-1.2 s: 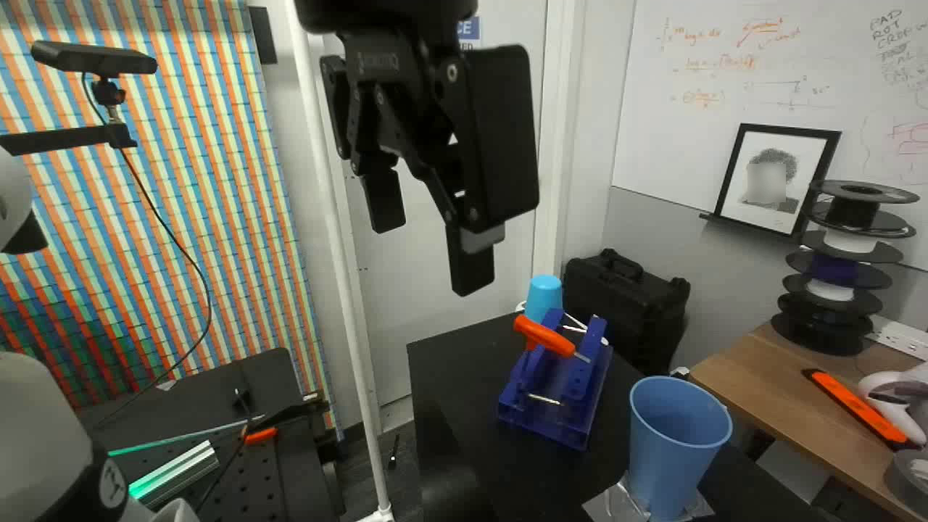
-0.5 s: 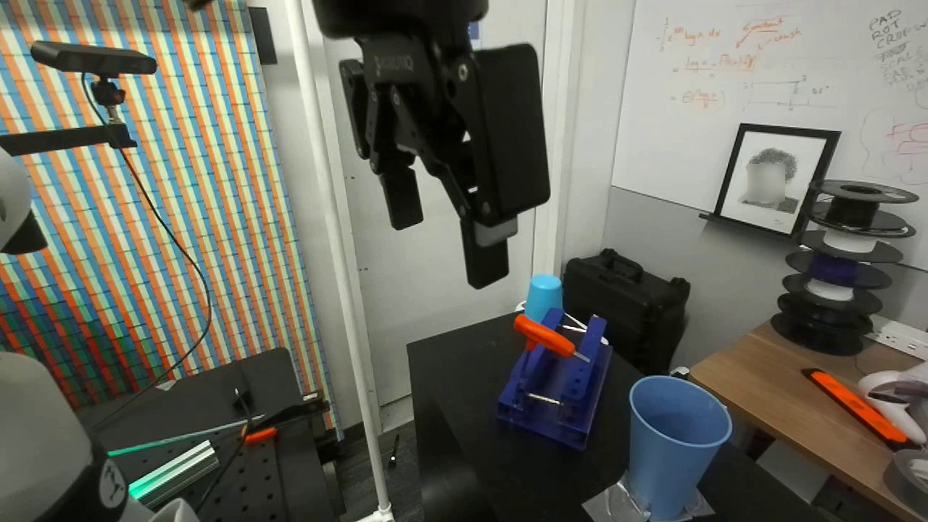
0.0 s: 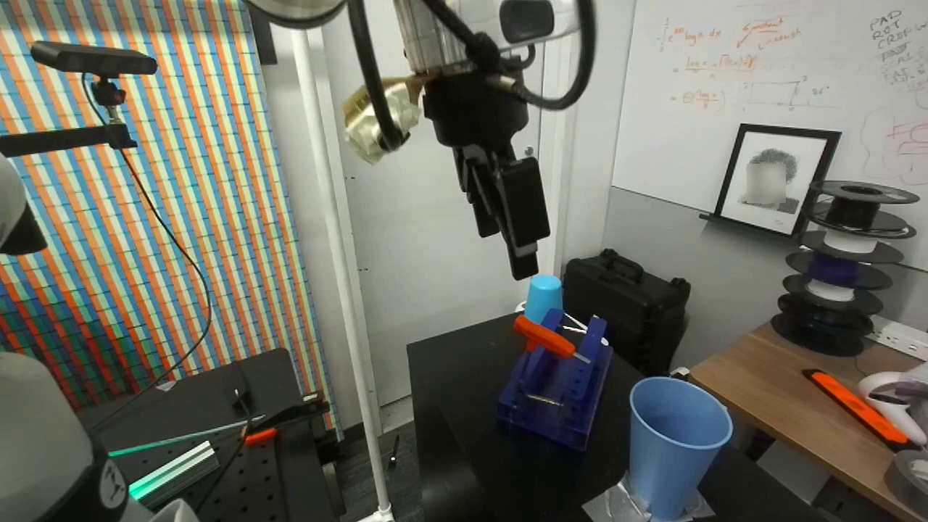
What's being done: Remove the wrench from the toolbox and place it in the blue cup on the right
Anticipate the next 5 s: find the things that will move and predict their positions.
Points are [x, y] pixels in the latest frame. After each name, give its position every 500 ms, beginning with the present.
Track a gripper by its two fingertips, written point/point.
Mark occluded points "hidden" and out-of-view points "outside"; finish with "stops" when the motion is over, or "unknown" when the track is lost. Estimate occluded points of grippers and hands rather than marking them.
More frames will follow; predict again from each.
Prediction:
orange T-handle wrench: [541, 348] [541, 348] [541, 348] [544, 344] [548, 341] [553, 301] [548, 248] [645, 251] [707, 281] [690, 321] [646, 394]
gripper: [526, 274]/[491, 237] [521, 326]/[515, 282] [529, 364]/[530, 317] [549, 361]/[548, 339] [562, 343]/[561, 333] [569, 301]/[567, 292] [567, 246]/[563, 237] [680, 246]/[670, 236] [771, 271]/[755, 259] [721, 307]/[711, 295] [662, 398]/[653, 379]

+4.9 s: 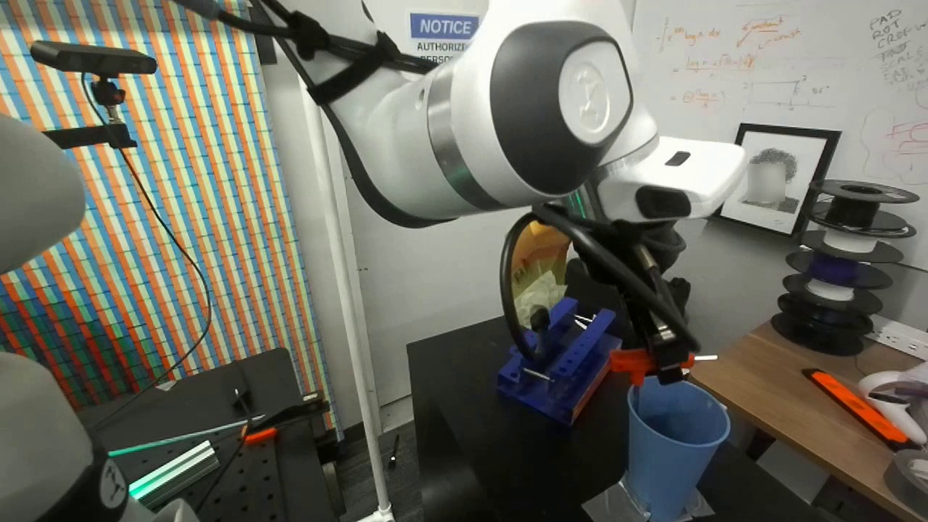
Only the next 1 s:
orange T-handle wrench: [647, 387] [643, 411] [628, 413]
gripper: [669, 377]/[661, 364] [680, 389]/[653, 345] [569, 309]/[540, 270]

